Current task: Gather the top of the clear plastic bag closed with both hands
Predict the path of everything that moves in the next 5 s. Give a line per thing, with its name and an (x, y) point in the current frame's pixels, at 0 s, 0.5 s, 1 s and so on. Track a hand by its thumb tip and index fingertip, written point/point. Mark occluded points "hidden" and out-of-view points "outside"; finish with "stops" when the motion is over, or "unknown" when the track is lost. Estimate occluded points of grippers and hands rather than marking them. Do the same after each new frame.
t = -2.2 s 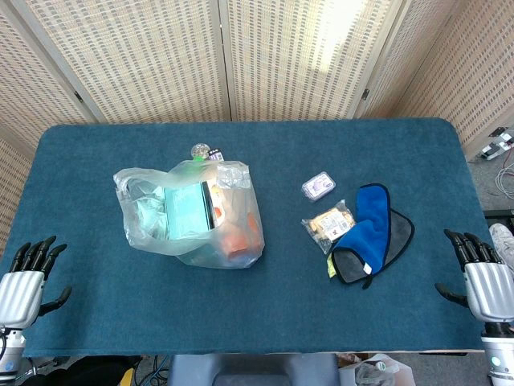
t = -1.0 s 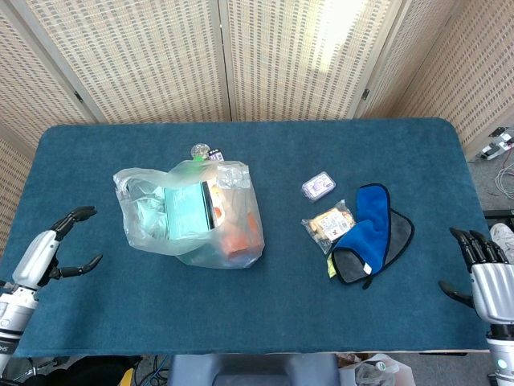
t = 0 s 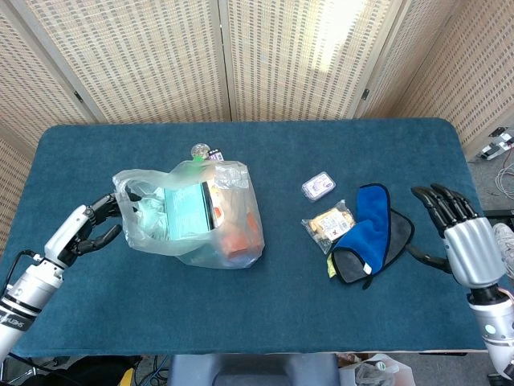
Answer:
clear plastic bag of boxes: (194, 213) (197, 214) (202, 216) (203, 217) (204, 217) (204, 218) (203, 219) (203, 219) (204, 219) (206, 220) (209, 221)
left robot hand: (120, 227)/(137, 198) (132, 229)/(159, 206) (146, 221)/(179, 208) (156, 213)/(191, 208) (164, 209)/(194, 209) (170, 209)/(196, 212) (166, 210)/(194, 210) (156, 201)/(189, 199) (151, 190)/(185, 189) (156, 188)/(194, 192) (163, 189)/(208, 194)
right robot hand: (406, 247)/(412, 189) (358, 216)/(351, 153) (310, 200)/(291, 138) (263, 190)/(232, 131) (241, 188)/(201, 128) (230, 188)/(181, 127) (220, 191)/(167, 127) (217, 195)/(163, 127) (214, 197)/(160, 126) (209, 194)/(152, 122) (204, 194)/(146, 122)

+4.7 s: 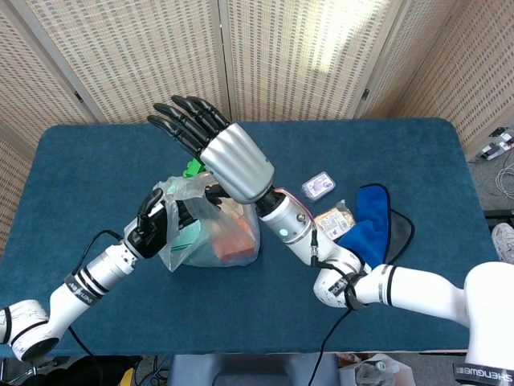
left robot hand: (161, 190)/(201, 195) (165, 189)/(214, 194) (167, 187)/(215, 191) (167, 185)/(215, 189) (170, 184)/(218, 187) (176, 182)/(227, 184) (182, 181)/(233, 184) (187, 184)/(234, 184) (189, 194)/(226, 180) (195, 196)/(220, 165) (194, 185)/(213, 158)
right robot hand: (206, 191)/(148, 118) (202, 195)/(145, 124) (202, 203)/(141, 138) (205, 208)/(147, 147) (210, 207)/(161, 154) (254, 200)/(219, 143) (329, 201)/(315, 141) (380, 205)/(380, 143) (395, 215)/(400, 156) (412, 231)/(420, 170) (421, 243)/(432, 183)

